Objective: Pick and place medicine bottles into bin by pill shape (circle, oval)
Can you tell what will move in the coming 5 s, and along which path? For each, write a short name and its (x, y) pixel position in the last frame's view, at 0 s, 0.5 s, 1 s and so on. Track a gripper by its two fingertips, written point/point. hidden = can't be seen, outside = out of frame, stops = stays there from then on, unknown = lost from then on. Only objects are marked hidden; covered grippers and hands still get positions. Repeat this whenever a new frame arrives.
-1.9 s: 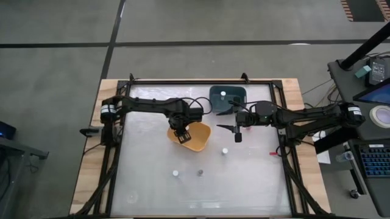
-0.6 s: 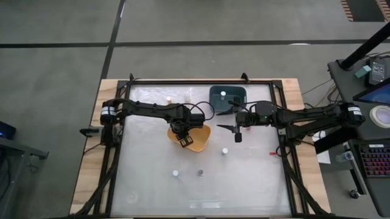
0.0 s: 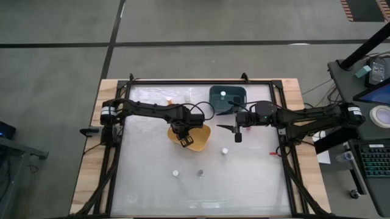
robot's left gripper: (179, 132)/(181, 135) (179, 131)/(182, 136) (180, 130)/(182, 134) (197, 136)/(197, 142) (200, 138)/(199, 144) (187, 127)/(186, 134) (175, 118)/(175, 124) (166, 117)/(166, 123) (163, 115)/(164, 121) stops
robot's right gripper: (217, 125)/(216, 115) (217, 125)/(216, 115) (217, 125)/(216, 115) (217, 124)/(216, 115) (217, 123)/(217, 114) (215, 123)/(215, 114) (204, 117)/(206, 110) (193, 109)/(195, 102) (188, 95)/(193, 88) (183, 95)/(190, 88) (183, 96)/(190, 90)

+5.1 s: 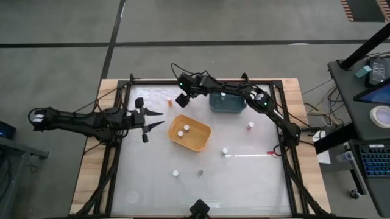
clear medicine bottle: hidden hidden hidden hidden hidden hidden hidden (218, 125) (221, 125) (224, 123) (225, 118)
robot's left gripper: (163, 114)/(164, 120) (163, 114)/(164, 120) (163, 113)/(164, 120) (163, 113)/(164, 119) (163, 113)/(164, 119) (164, 113)/(165, 119) (165, 113)/(166, 119) (171, 116)/(172, 122) (183, 123)/(184, 128) (175, 119)/(175, 124) (168, 119)/(169, 125)
robot's right gripper: (183, 96)/(190, 90) (183, 97)/(189, 91) (183, 96)/(188, 91) (184, 95)/(187, 92) (184, 94)/(187, 90) (187, 103)/(189, 98) (197, 118)/(199, 113) (210, 127)/(211, 122) (217, 128)/(218, 123) (221, 128)/(222, 122) (221, 122)/(222, 116)

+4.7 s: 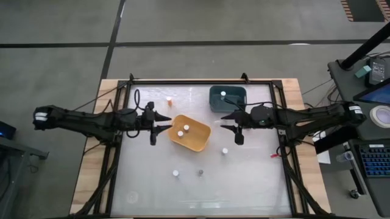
clear medicine bottle: (224, 122) (226, 116) (227, 110) (231, 103) (234, 98) (235, 96) (235, 96) (236, 96) (236, 96) hidden hidden
robot's left gripper: (171, 119)/(172, 125) (166, 117)/(167, 123) (163, 115)/(164, 121) (161, 113)/(162, 118) (158, 111)/(160, 117) (158, 110)/(159, 115) (158, 109)/(159, 115) (159, 110)/(161, 115) (163, 110)/(164, 115) (170, 116)/(172, 120) (164, 128)/(165, 130)
robot's right gripper: (220, 126)/(221, 119) (223, 117)/(224, 111) (226, 110)/(228, 104) (230, 104)/(232, 100) (232, 96)/(235, 93) (231, 95)/(234, 92) (230, 95)/(234, 91) (227, 93)/(233, 88) (220, 110)/(221, 103) (219, 115)/(220, 108) (219, 116)/(219, 109)

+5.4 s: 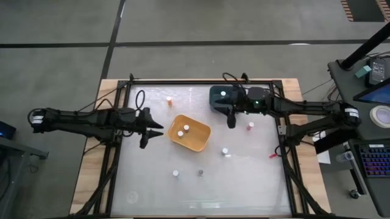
robot's left gripper: (163, 128)/(163, 133) (161, 123)/(161, 130) (155, 121)/(155, 127) (151, 120)/(150, 126) (148, 119)/(148, 125) stops
robot's right gripper: (213, 107)/(215, 102) (195, 99)/(196, 97) (181, 96)/(183, 91) (169, 99)/(172, 92) (164, 102)/(167, 95) stops

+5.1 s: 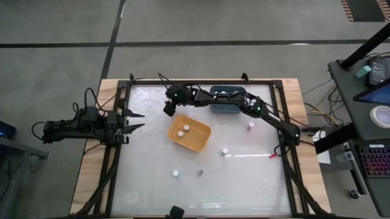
orange bottle with white cap: hidden hidden hidden (165, 102) (169, 108) (183, 116) (193, 124) (194, 129) stops
robot's right gripper: (165, 101)/(169, 95) (166, 100)/(168, 96) (166, 99)/(168, 95) (164, 102)/(166, 97) (167, 108)/(169, 103) (181, 117)/(182, 112) (192, 125)/(193, 121) (194, 127)/(195, 123) (188, 131)/(190, 127) stops

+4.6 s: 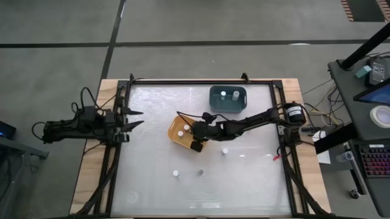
robot's left gripper: (147, 115)/(147, 121) (147, 115)/(147, 121) (149, 116)/(149, 122) (156, 119)/(155, 125) (168, 117)/(167, 122) (191, 141)/(191, 144) (182, 199)/(186, 200) (167, 184)/(168, 185) (172, 173)/(175, 174) (172, 171)/(180, 175) (173, 172)/(181, 176)
robot's right gripper: (190, 132)/(191, 127) (189, 132)/(192, 126) (192, 131)/(193, 124) (199, 131)/(199, 124) (212, 124)/(211, 117) (221, 120)/(221, 113) (229, 123)/(229, 117) (227, 126)/(226, 120) stops

